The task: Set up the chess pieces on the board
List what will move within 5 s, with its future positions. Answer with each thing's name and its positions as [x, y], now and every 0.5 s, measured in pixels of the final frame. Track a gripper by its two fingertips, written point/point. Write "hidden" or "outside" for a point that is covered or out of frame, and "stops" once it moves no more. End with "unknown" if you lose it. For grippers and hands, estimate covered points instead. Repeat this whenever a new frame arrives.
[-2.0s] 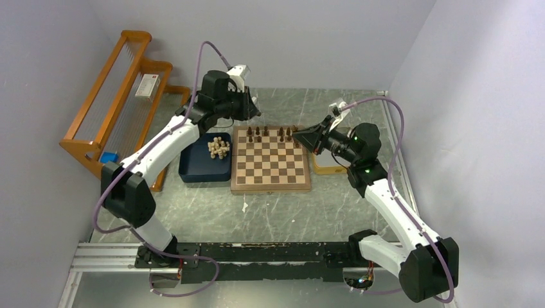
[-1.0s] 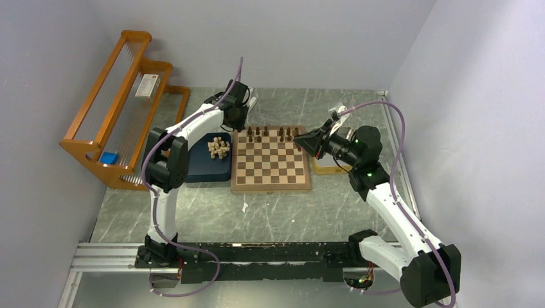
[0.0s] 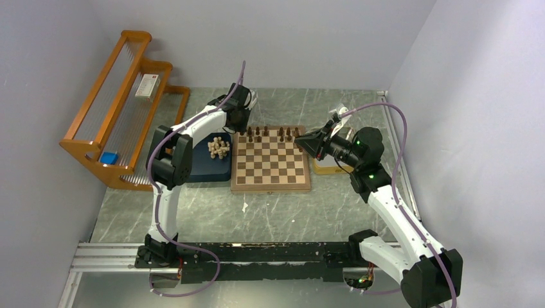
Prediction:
tall dark chess piece: [295, 139] [295, 139] [295, 139] [297, 133] [299, 128] [306, 115] [314, 107] [317, 105] [318, 105] [319, 105] [322, 107]
robot's left gripper: [243, 131]/[245, 132] [242, 131]/[246, 132] [241, 131]/[246, 132] [241, 124]/[248, 126] [244, 107]/[255, 109] [271, 131]/[276, 133] [296, 124]/[300, 127] [304, 113]/[308, 115] [309, 117]/[311, 117] [310, 117]/[311, 117] [309, 113]/[310, 113]
robot's right gripper: [296, 139]/[298, 137] [296, 139]/[298, 137] [296, 139]/[298, 137] [296, 138]/[298, 136] [297, 127]/[299, 127] [307, 109]/[308, 110] [318, 101]/[318, 103] [320, 99]/[320, 101] stops

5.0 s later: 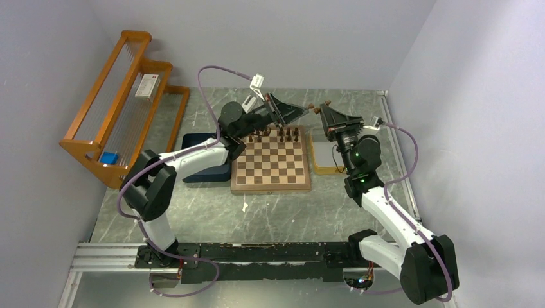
tall dark chess piece: [322, 107] [322, 119] [322, 132] stops
dark pawn: [311, 107] hidden hidden hidden hidden [241, 138] stops
robot's left gripper: [307, 111]/[308, 111] [274, 109]/[275, 109] [243, 124]/[245, 125] [239, 137]/[241, 138] [243, 137]/[245, 138] stops
robot's right gripper: [322, 105]/[322, 107] [321, 116]/[323, 117] [322, 130]/[324, 131] [321, 134]/[323, 134] [322, 132]/[324, 133] stops

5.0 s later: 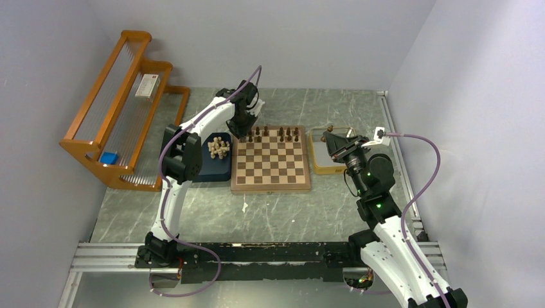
tall dark chess piece: [326, 133] [326, 133] [323, 134] [307, 138] [288, 141] [283, 139] [283, 139] [282, 138] [280, 133] [276, 124] [274, 126]
robot's left gripper: [242, 139]/[246, 141] [242, 138]/[247, 140] [244, 134]/[250, 137] [257, 106]/[264, 110] [278, 131]/[282, 135] [285, 135]/[288, 140] [286, 136]/[288, 139] [285, 136]/[286, 138] [281, 128]/[283, 130] [278, 117]/[281, 119] [278, 120]/[281, 121]
robot's right gripper: [326, 132]/[328, 133] [326, 132]/[328, 133] [322, 133]/[324, 134] [305, 138]/[307, 137] [287, 143]/[289, 142] [283, 141]/[285, 139] [283, 141]/[285, 139] [281, 142]/[284, 139] [282, 147]/[291, 141] [293, 146]/[311, 138] [299, 145]/[321, 139]

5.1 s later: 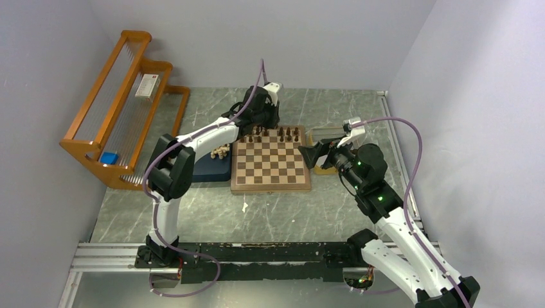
robot's left gripper: [278, 120]/[281, 121] [276, 122]/[279, 123] [276, 124]/[278, 125] [276, 126]/[278, 127] [275, 127]/[278, 128] [276, 127]/[278, 129] [274, 127]/[279, 129] [274, 126]/[280, 129] [274, 118]/[284, 122] [261, 102]/[281, 111] [234, 146]/[253, 158]
robot's right gripper: [300, 146]/[321, 139] [302, 145]/[324, 139] [303, 145]/[326, 139] [304, 145]/[326, 139] [304, 145]/[327, 139] [304, 145]/[327, 139] [304, 146]/[327, 140] [304, 146]/[327, 141] [307, 145]/[330, 144] [311, 141]/[336, 142] [325, 141]/[337, 136]

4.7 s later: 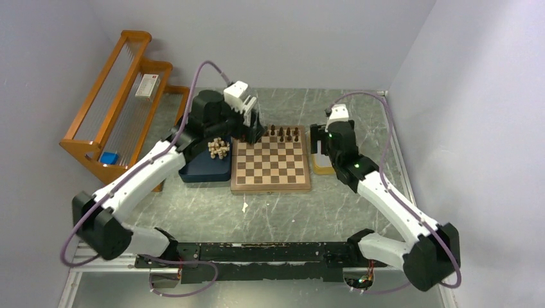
robot's left gripper: [246, 120]/[266, 131] [228, 150]/[248, 163] [226, 149]/[246, 162] [225, 148]/[245, 162] [224, 148]/[244, 161] [224, 148]/[244, 161] [224, 148]/[244, 161] [223, 148]/[243, 161] [220, 147]/[241, 160] [217, 145]/[239, 158] [215, 144]/[237, 156]
robot's right gripper: [316, 138]/[339, 135] [338, 147]/[344, 143] [345, 146]/[348, 142] [347, 149]/[349, 146] [347, 152]/[350, 148] [349, 152]/[351, 149] [349, 151]/[350, 149] [343, 140]/[345, 139] [320, 120]/[322, 119] [272, 133]/[274, 132] [263, 134]/[265, 133]

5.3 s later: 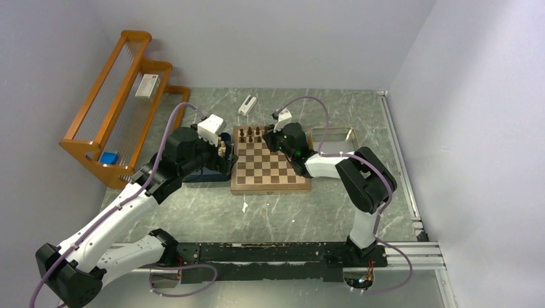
robot's right gripper: [264, 135]/[266, 135] [266, 138]/[267, 137] [266, 140]/[267, 139] [265, 137]/[267, 137] [264, 137]/[267, 137] [263, 137]/[266, 136] [263, 138]/[267, 137] [261, 137]/[267, 135] [261, 132]/[270, 130] [270, 123]/[279, 121] [304, 127]/[314, 129]

